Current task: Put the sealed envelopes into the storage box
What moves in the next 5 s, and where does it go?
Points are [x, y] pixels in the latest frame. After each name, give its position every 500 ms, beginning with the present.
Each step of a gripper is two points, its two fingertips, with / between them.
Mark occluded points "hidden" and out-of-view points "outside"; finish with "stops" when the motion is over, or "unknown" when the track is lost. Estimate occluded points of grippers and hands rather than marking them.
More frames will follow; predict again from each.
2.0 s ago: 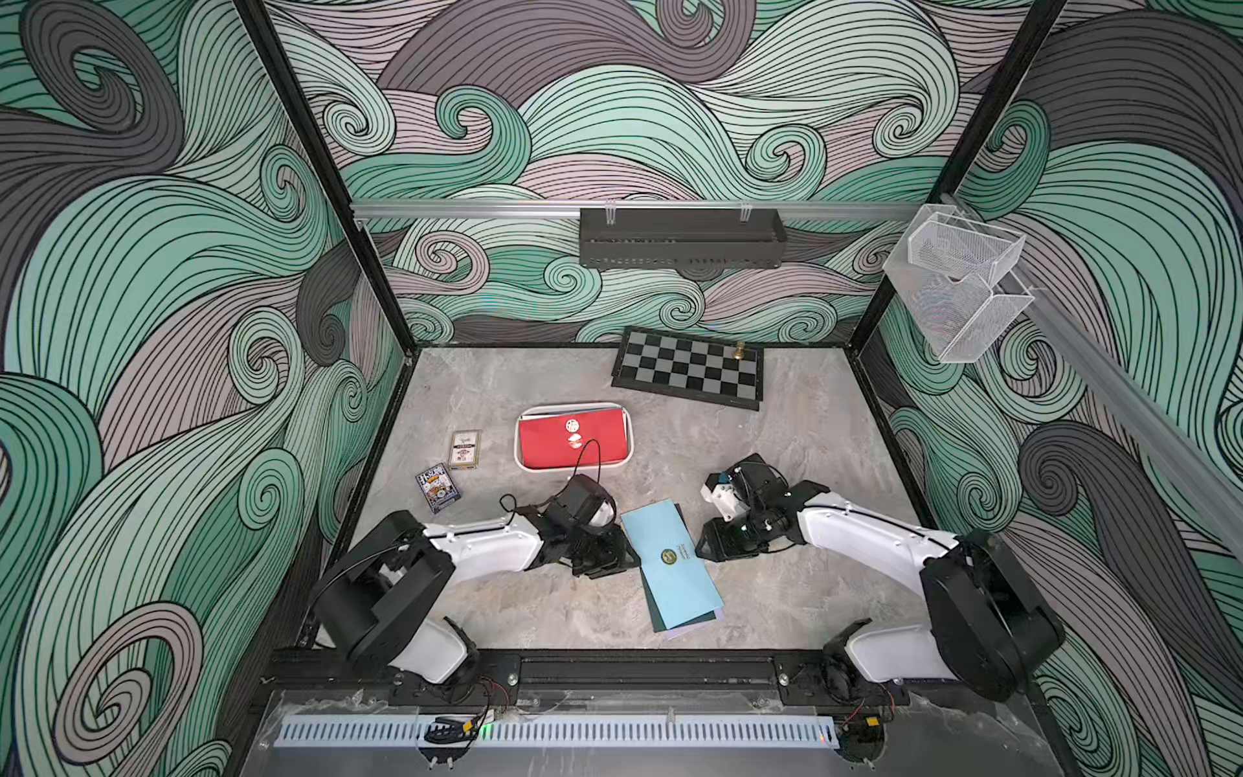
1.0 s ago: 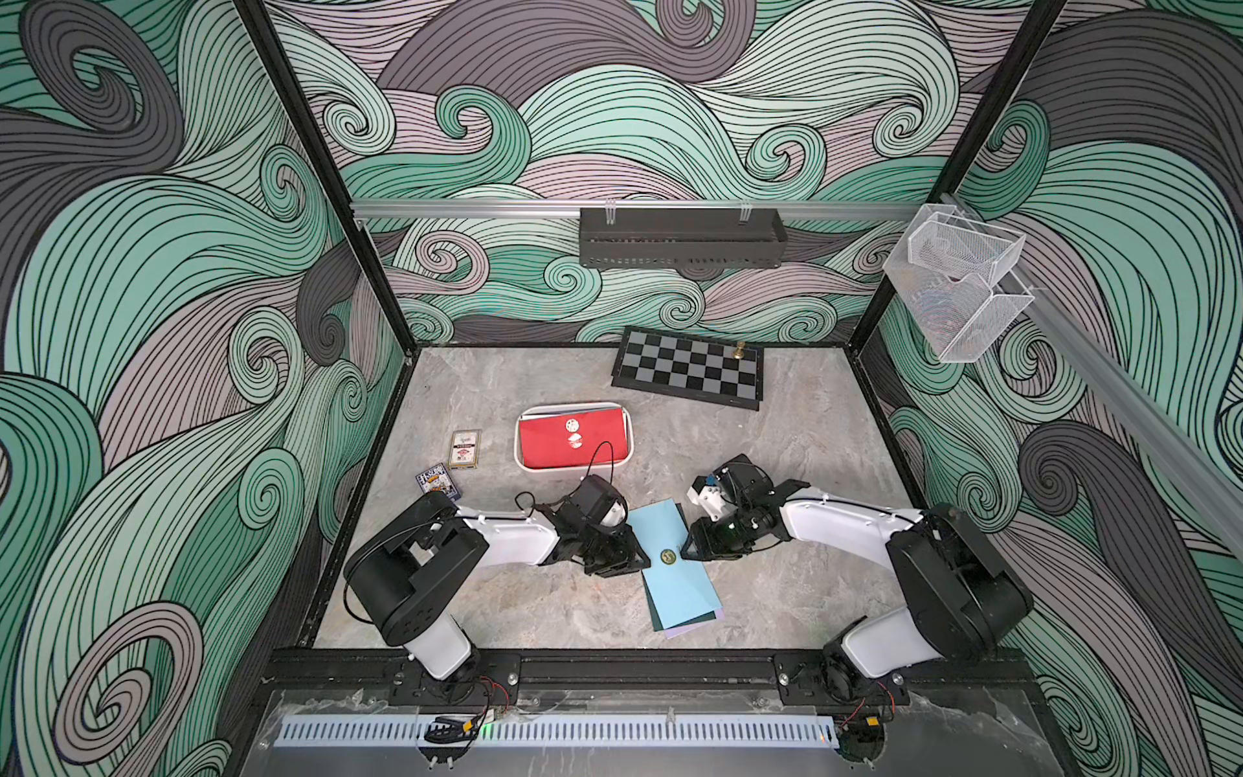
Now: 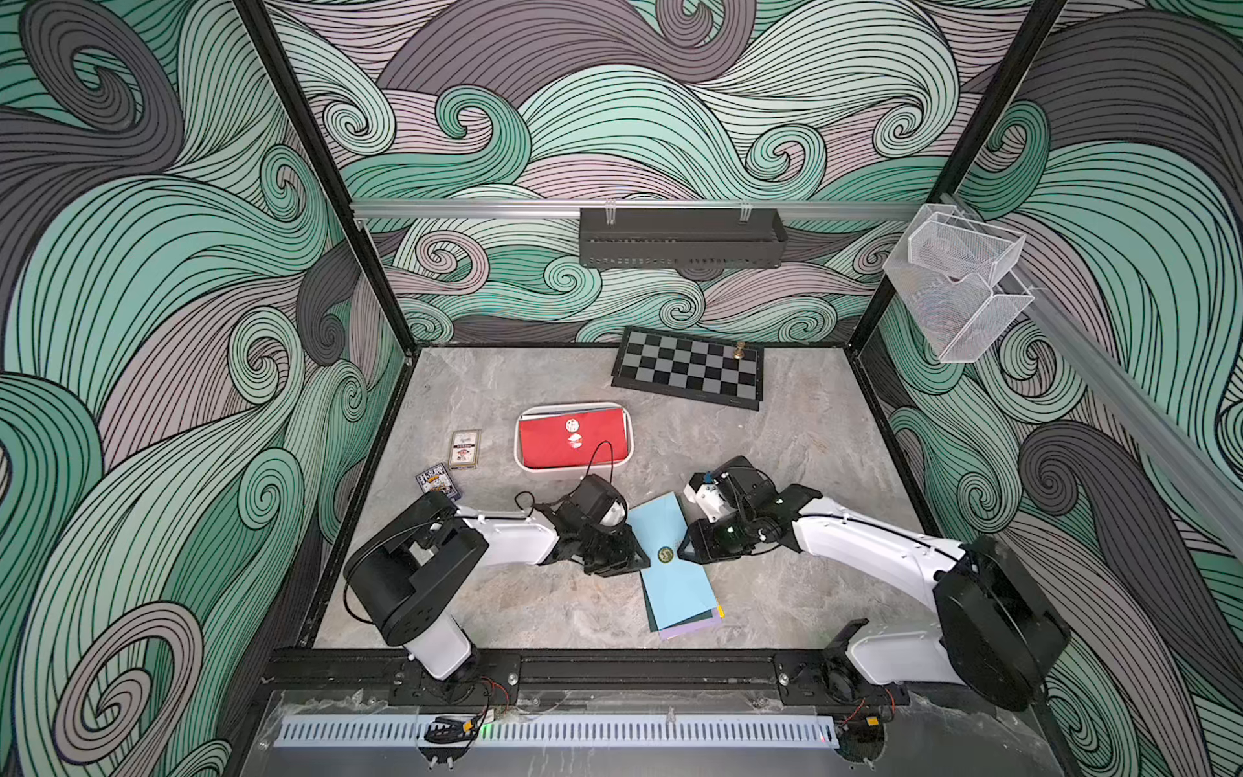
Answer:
light blue envelope: [670, 559] [667, 566] [672, 566] [677, 566] [679, 567] [678, 567] [678, 567] [678, 567] [678, 564] [671, 547] [660, 519]

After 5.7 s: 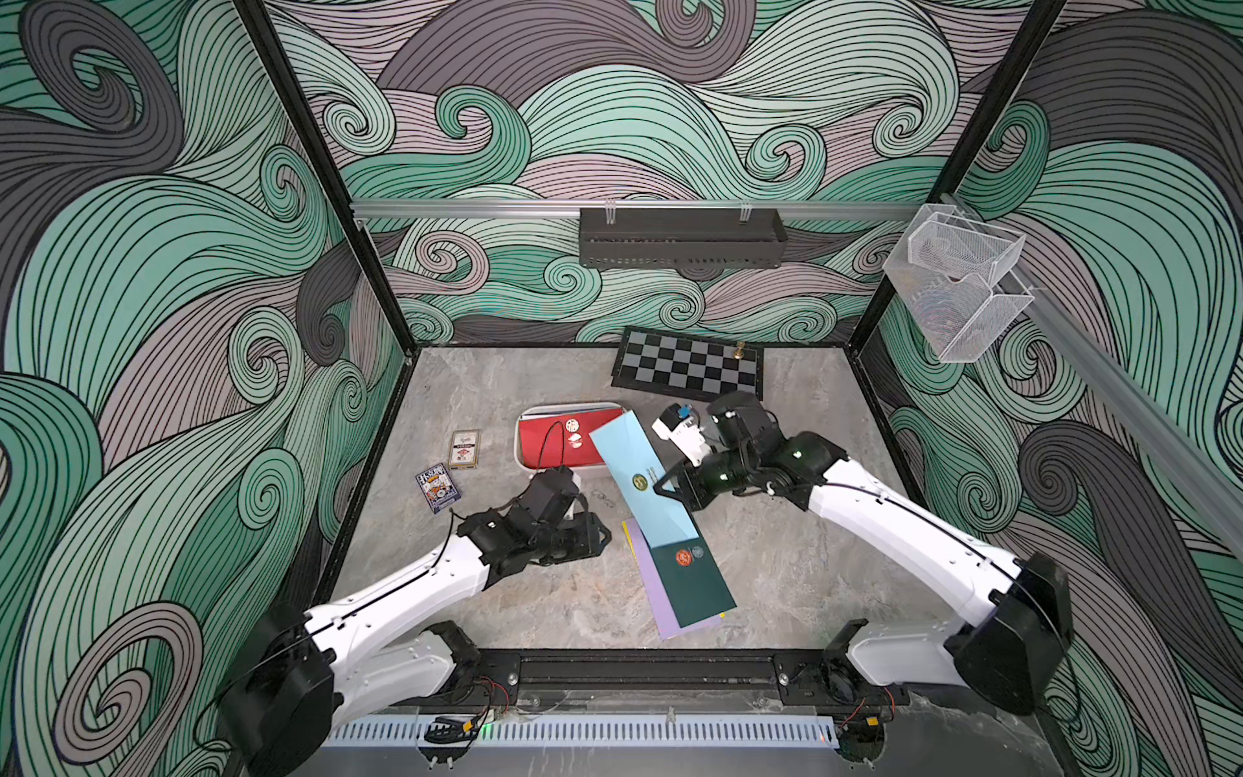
light blue envelope: [645, 480] [603, 455] [570, 438] stops
robot's left gripper: [589, 541]/[611, 537] [542, 562]/[566, 554] [539, 574]/[564, 566] [540, 574]/[566, 565] [542, 574]/[567, 565] [559, 571]/[583, 562] [645, 559]/[657, 557] [654, 566]/[661, 565] stops
robot's right gripper: [656, 492]/[656, 492] [594, 410]/[594, 410] [586, 439]/[586, 439] [589, 452]/[589, 449] [580, 428]/[580, 404] [633, 403]/[652, 388] [709, 541]/[732, 538] [705, 556]/[729, 557] [694, 557]/[717, 560] [691, 553]/[711, 561] [686, 538]/[699, 546]

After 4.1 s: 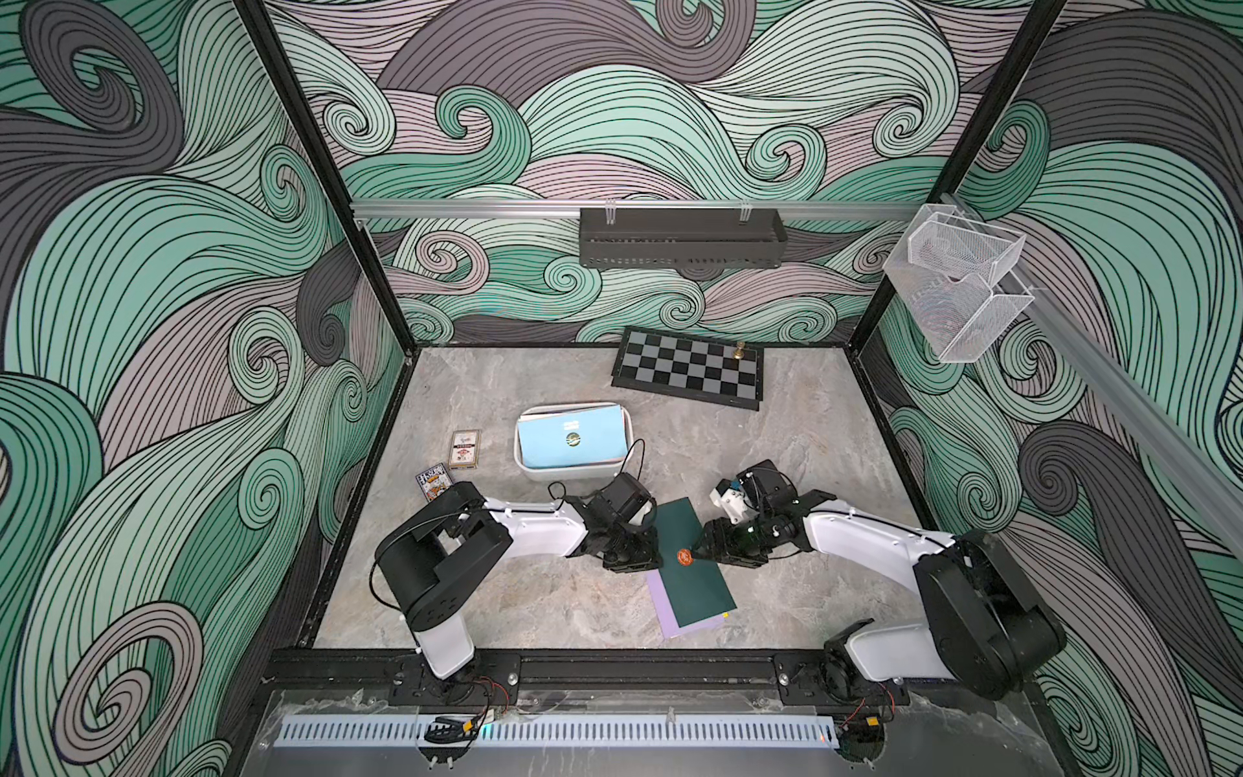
dark green envelope: [686, 561] [686, 559] [691, 563] [697, 567] [685, 543] [617, 439] [573, 423] [574, 433] stops
robot's left gripper: [657, 565]/[662, 564] [657, 565]/[662, 565] [657, 565]/[663, 564] [658, 565]/[663, 564] [636, 556]/[644, 555] [568, 555]/[576, 553] [542, 573]/[551, 570] [539, 576]/[549, 572] [540, 577]/[550, 573] [542, 577]/[552, 573] [569, 573]/[582, 567]
robot's right gripper: [693, 556]/[716, 560] [691, 551]/[710, 559] [685, 540]/[697, 547] [697, 557]/[703, 559] [697, 535]/[697, 535] [626, 436]/[626, 436] [580, 423]/[580, 423] [579, 438]/[579, 438] [578, 446]/[576, 436] [569, 426]/[568, 414] [633, 422]/[647, 410]

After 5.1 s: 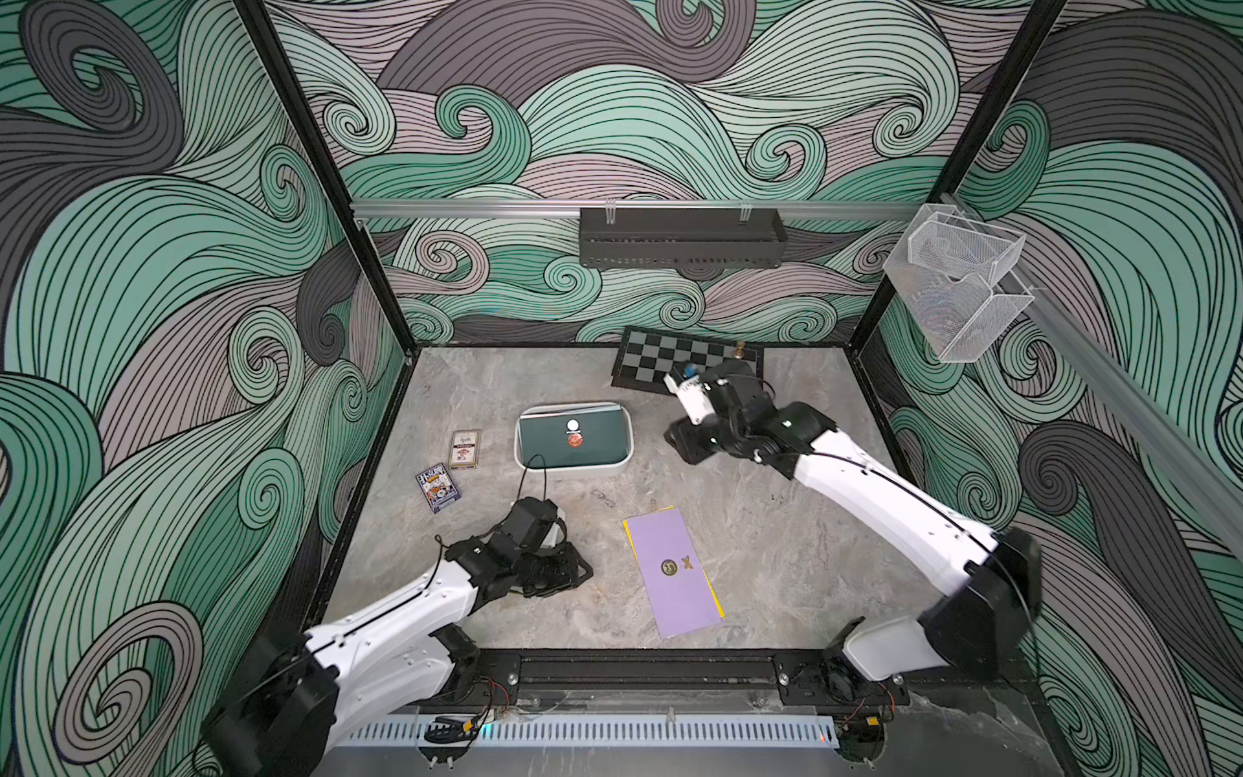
lavender envelope: [674, 573] [674, 573] [674, 573] [674, 568] [670, 533] [664, 489] [609, 443] [573, 430] [573, 439] stops
robot's left gripper: [580, 578]/[593, 573] [629, 574]/[643, 571] [639, 570]/[651, 567] [639, 570]/[651, 568] [640, 570]/[651, 567] [617, 564]/[638, 560] [552, 574]/[579, 566] stops
robot's right gripper: [665, 442]/[682, 432] [698, 553]/[716, 552] [681, 547]/[698, 549] [677, 542]/[693, 545] [678, 553]/[688, 555] [681, 527]/[681, 527] [617, 439]/[617, 439] [578, 431]/[578, 431] [581, 444]/[581, 444] [579, 443]/[578, 438] [574, 425]/[575, 407]

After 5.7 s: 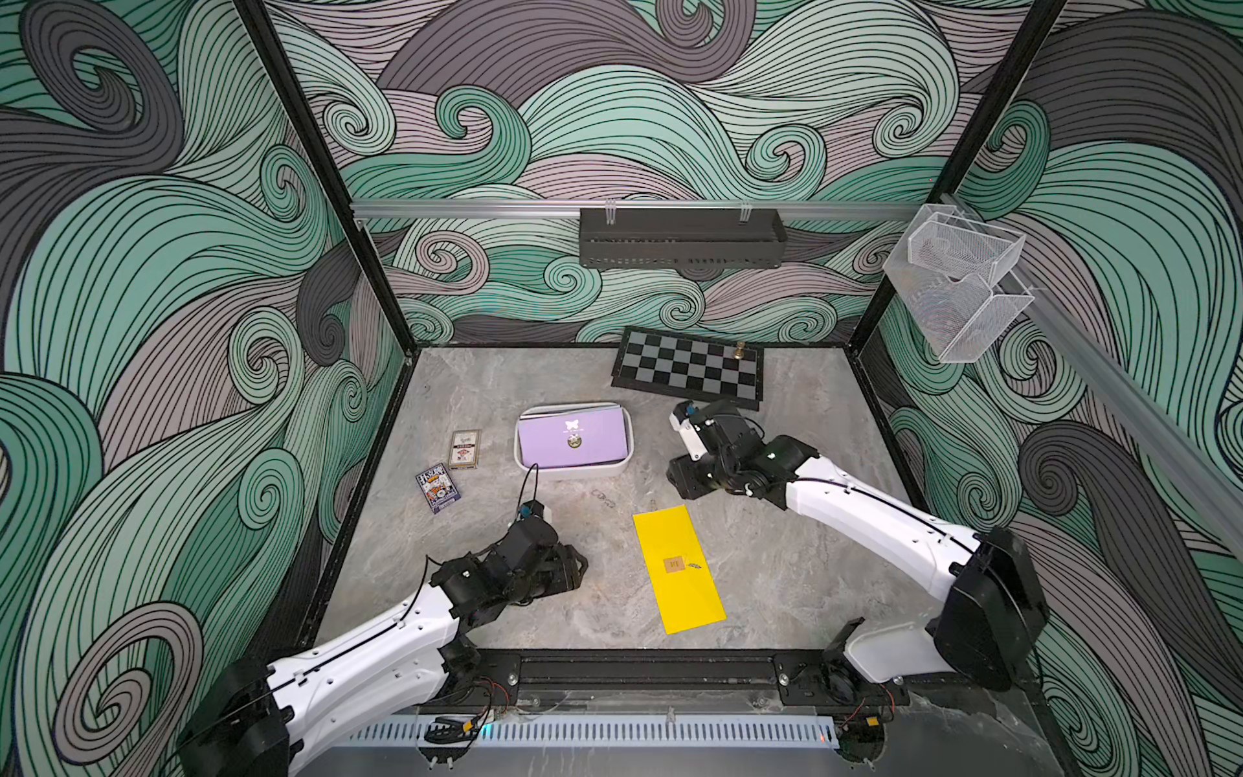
yellow envelope: [678, 569] [678, 569] [678, 569] [678, 569] [678, 569] [677, 570] [672, 571] [669, 569] [691, 556] [694, 550] [692, 544]
robot's left gripper: [560, 570]/[587, 563] [597, 582]/[621, 577] [643, 571]/[660, 569] [645, 569]/[661, 568] [646, 569]/[661, 568] [647, 569]/[662, 567] [646, 569]/[661, 567] [633, 577]/[649, 574] [674, 579]/[691, 575] [676, 546]/[698, 545] [644, 534]/[660, 532]
robot's right gripper: [669, 477]/[691, 468] [713, 529]/[736, 528] [700, 549]/[720, 552] [696, 547]/[716, 551] [694, 545]/[713, 549] [683, 544]/[699, 549] [681, 546]/[696, 553] [666, 526]/[679, 535] [683, 498]/[698, 504] [738, 542]/[757, 553] [738, 555]/[759, 567]

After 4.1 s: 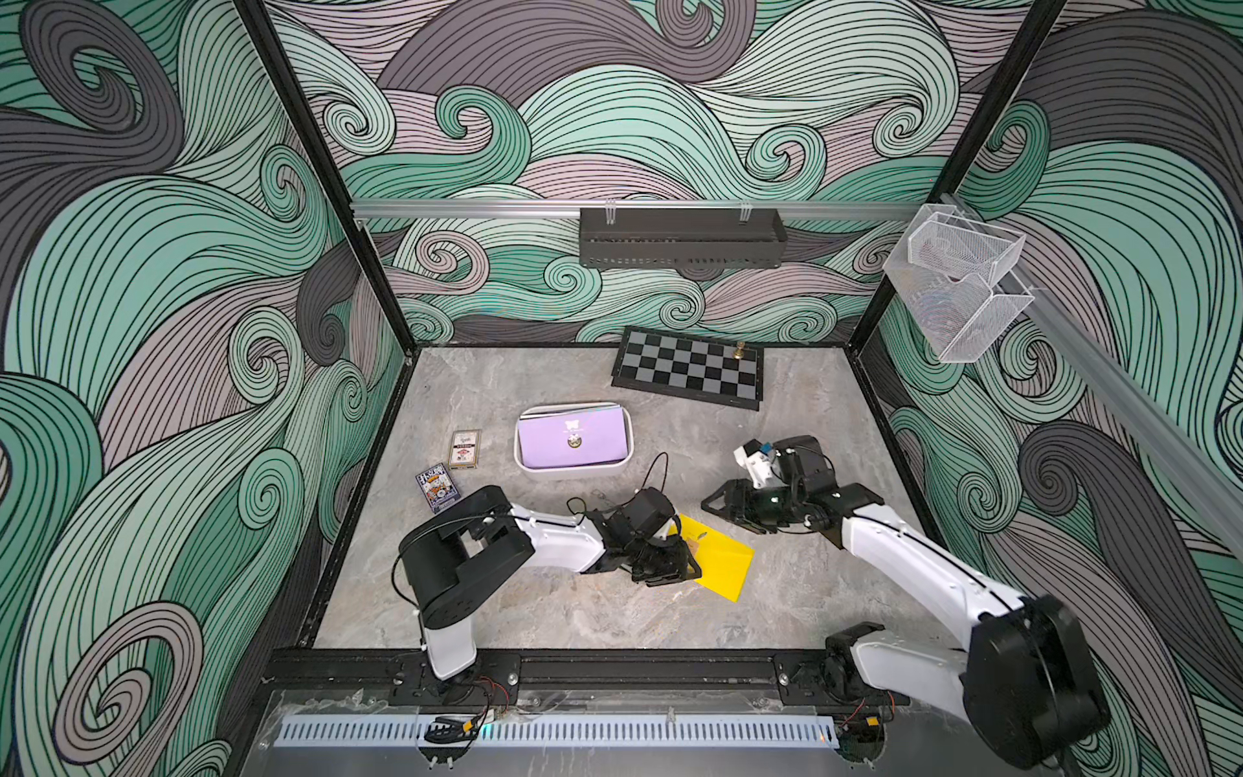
yellow envelope: [695, 554] [694, 549] [691, 542] [681, 537] [673, 542] [674, 550] stops
robot's left gripper: [684, 577]/[701, 573] [664, 530]/[685, 528] [642, 539]/[658, 536] [639, 544]/[655, 541] [626, 567]/[642, 562] [628, 564]/[646, 559] [626, 525]/[646, 522] [634, 561]/[652, 556] [641, 547]/[661, 542] [648, 544]/[666, 538] [640, 566]/[658, 561]
robot's right gripper: [702, 508]/[719, 516] [739, 546]/[758, 558] [735, 552]/[756, 564] [722, 538]/[740, 552] [704, 511]/[719, 525] [715, 517]/[733, 527] [706, 578]/[726, 589] [693, 526]/[713, 538] [691, 528]/[710, 540] [681, 524]/[699, 537] [707, 559]/[728, 570]

